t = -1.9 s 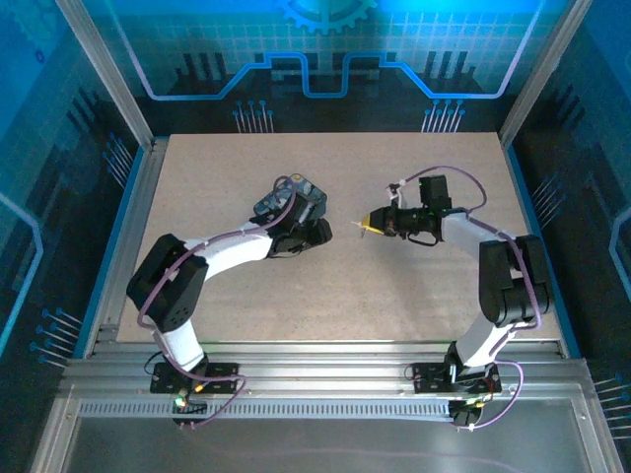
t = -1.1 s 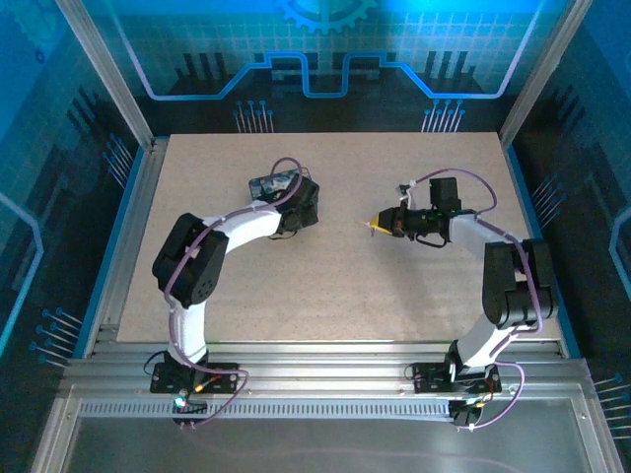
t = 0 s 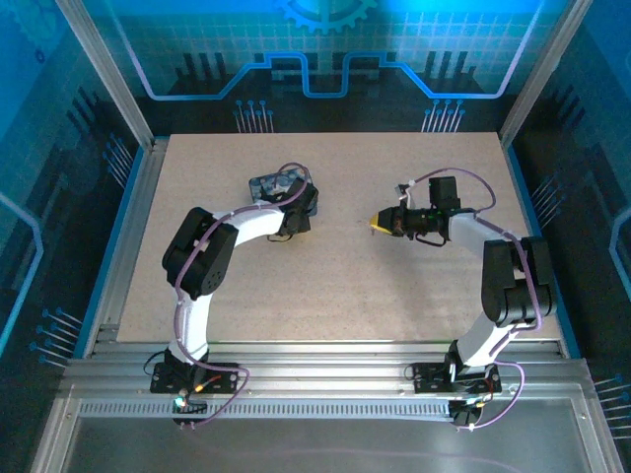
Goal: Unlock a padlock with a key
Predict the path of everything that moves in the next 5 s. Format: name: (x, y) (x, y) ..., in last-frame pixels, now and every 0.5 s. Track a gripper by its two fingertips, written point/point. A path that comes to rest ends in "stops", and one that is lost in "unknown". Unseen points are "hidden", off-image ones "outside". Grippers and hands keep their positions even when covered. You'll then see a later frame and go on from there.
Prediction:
dark blue patterned tin box: (283, 196) (284, 195) (285, 195) (285, 195) (284, 196) (284, 196) (298, 201) (308, 200) (310, 205) (310, 209) (309, 211)
small black padlock: hidden hidden hidden hidden hidden hidden (301, 228) (311, 219) stops
small silver key on a ring: (370, 225) (366, 226) (364, 227) (363, 227) (361, 229) (359, 230) (356, 231) (350, 228) (342, 223) stops
left gripper: (305, 225)/(286, 226) (306, 227)/(287, 228) (306, 228)/(287, 230) (304, 228)/(287, 231) (303, 228)/(289, 231) (302, 229)/(290, 231) (310, 226)/(296, 232) (321, 214)/(308, 227) (325, 209)/(317, 226) stops
right gripper: (370, 222)/(370, 225) (367, 224)/(367, 227) (365, 225)/(365, 228) (364, 225)/(364, 228) (362, 227)/(362, 230) (360, 229)/(360, 232) (357, 230)/(357, 233) (350, 226)/(351, 229) (342, 221)/(343, 224) stops

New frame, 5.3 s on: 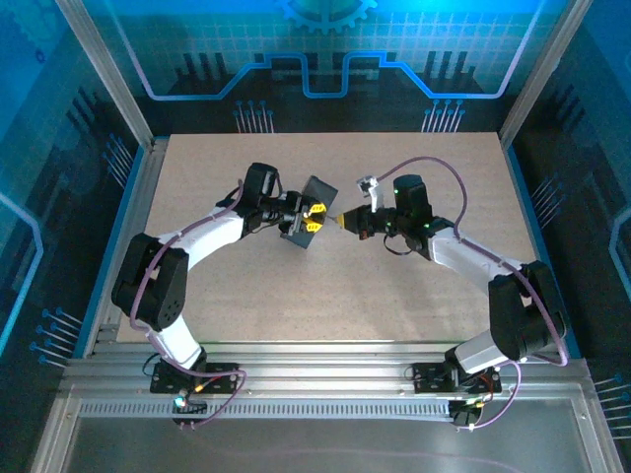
dark blue patterned tin box: (309, 212) (308, 212) (307, 212) (305, 212) (304, 212) (301, 213) (299, 213) (291, 214) (287, 225) (283, 236) (282, 244)
small black padlock: (314, 217) (314, 217) (313, 216) (312, 216) (311, 218) (308, 220) (306, 220) (299, 220) (295, 228) (292, 236) (296, 250)
small silver key on a ring: (336, 220) (334, 222) (332, 222) (330, 224) (328, 226) (326, 226) (325, 228) (324, 229) (330, 231) (335, 233) (335, 233)
left gripper: (324, 210)/(319, 228) (323, 209)/(319, 228) (323, 208)/(318, 227) (321, 209)/(316, 228) (320, 210)/(314, 229) (318, 212)/(311, 231) (316, 213)/(309, 231) (309, 214)/(301, 231) (306, 223)/(298, 240) (303, 232)/(295, 249) (302, 222)/(292, 247)
right gripper: (336, 219)/(337, 222) (334, 221)/(335, 224) (332, 221)/(333, 224) (330, 222)/(331, 225) (328, 224)/(329, 227) (326, 224)/(327, 227) (324, 227)/(325, 230) (326, 228)/(327, 231) (331, 229)/(332, 232) (337, 230)/(338, 233) (337, 230)/(338, 233)

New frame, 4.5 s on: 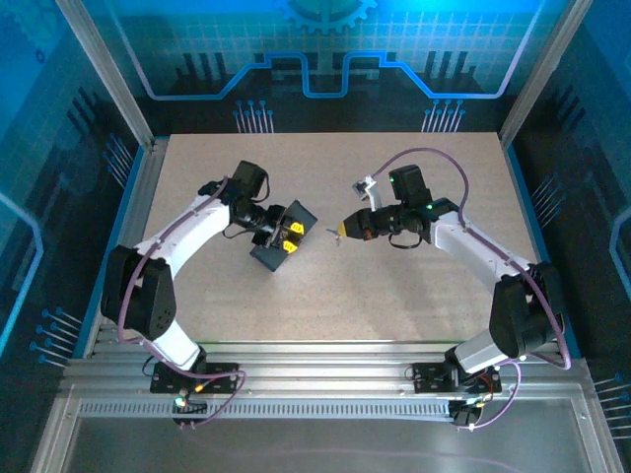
dark blue patterned tin box: (283, 236) (282, 244) (282, 247) stops
small black padlock: (292, 236) (296, 250) (294, 261) (290, 270) (286, 279) stops
small silver key on a ring: (335, 233) (335, 233) (335, 231) (336, 229) (336, 226) (331, 226) stops
left gripper: (303, 232)/(295, 249) (302, 222)/(292, 247) (307, 219)/(300, 240) (315, 219)/(310, 232) (322, 219)/(319, 223) stops
right gripper: (337, 230)/(338, 233) (337, 230)/(338, 233) (336, 228)/(337, 231) (335, 226)/(336, 229) (334, 223)/(335, 226) (330, 223)/(331, 226) stops

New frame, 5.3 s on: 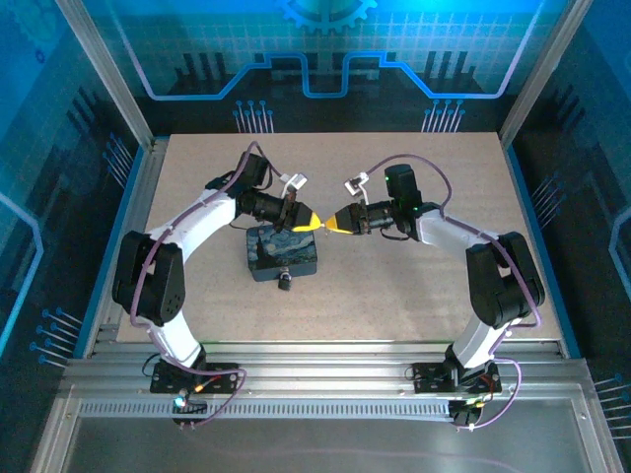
dark blue patterned tin box: (282, 251) (282, 251) (282, 251) (283, 249) (288, 241) (290, 232) stops
small black padlock: (285, 281) (285, 281) (285, 281) (286, 280) (291, 272) (297, 263) hidden hidden hidden hidden hidden
small silver key on a ring: (325, 226) (324, 226) (332, 225) (340, 224) (342, 224) (345, 226) (352, 228) (356, 227) (357, 228) stops
left gripper: (321, 224)/(320, 227) (319, 220)/(317, 226) (306, 226)/(296, 233) (298, 250)/(284, 256) (303, 257)/(287, 261) (306, 256)/(288, 259) (306, 262)/(286, 264) (307, 264)/(288, 266) (309, 262)/(292, 265) stops
right gripper: (324, 224)/(325, 228) (324, 224)/(325, 228) (333, 223)/(334, 226) (342, 222)/(342, 225) (345, 223)/(345, 226) (347, 225)/(347, 228) (354, 227)/(354, 230) (357, 226)/(357, 229) (358, 227)/(358, 230) stops

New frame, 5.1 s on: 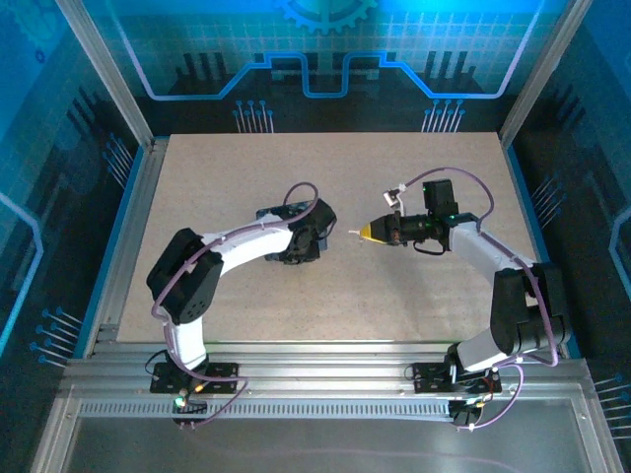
dark blue patterned tin box: (292, 231) (291, 238) (305, 250) (302, 244) (300, 241) (299, 238) (296, 238) stops
small black padlock: hidden (295, 256) (310, 256) (308, 247) (306, 243) stops
small silver key on a ring: (358, 233) (361, 230) (349, 254) (338, 253) (330, 247) (325, 247) stops
left gripper: (305, 258)/(292, 260) (308, 252)/(287, 262) (321, 251)/(307, 266) (320, 241)/(309, 258) (318, 237)/(308, 255) (316, 234)/(307, 252) stops
right gripper: (360, 232)/(360, 235) (363, 228)/(363, 231) (352, 252)/(352, 255) (339, 251)/(339, 254) (331, 246)/(331, 249) (327, 246)/(327, 249) stops

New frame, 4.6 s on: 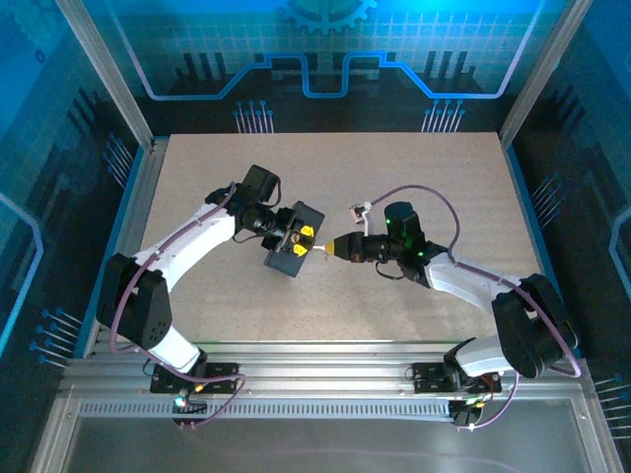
dark blue patterned tin box: (294, 238) (293, 239) (293, 239) (292, 239) (291, 240) (288, 240) (284, 239) (281, 237) (274, 234) (284, 235) (286, 235)
small black padlock: (303, 240) (302, 241) (302, 241) (301, 241) (300, 241) (299, 241) (296, 240) (294, 238) stops
small silver key on a ring: (322, 247) (322, 247) (321, 246) (320, 246) (319, 246) (318, 246) (312, 245) (304, 242) (298, 237) (301, 237) (305, 240)
left gripper: (314, 234)/(305, 252) (313, 234)/(304, 253) (313, 234)/(304, 253) (311, 234)/(303, 253) (310, 234)/(302, 253) (308, 234)/(301, 253) (304, 232)/(298, 252) (301, 230)/(295, 250) (295, 226)/(290, 246) (301, 227)/(296, 246) (302, 228)/(296, 247)
right gripper: (325, 246)/(325, 249) (325, 246)/(325, 249) (324, 245)/(324, 248) (323, 245)/(323, 248) (322, 245)/(322, 248) (319, 245)/(319, 248) (314, 244)/(314, 247) (306, 241)/(306, 244) (299, 236)/(299, 239) (301, 236)/(301, 239) (308, 240)/(308, 243)

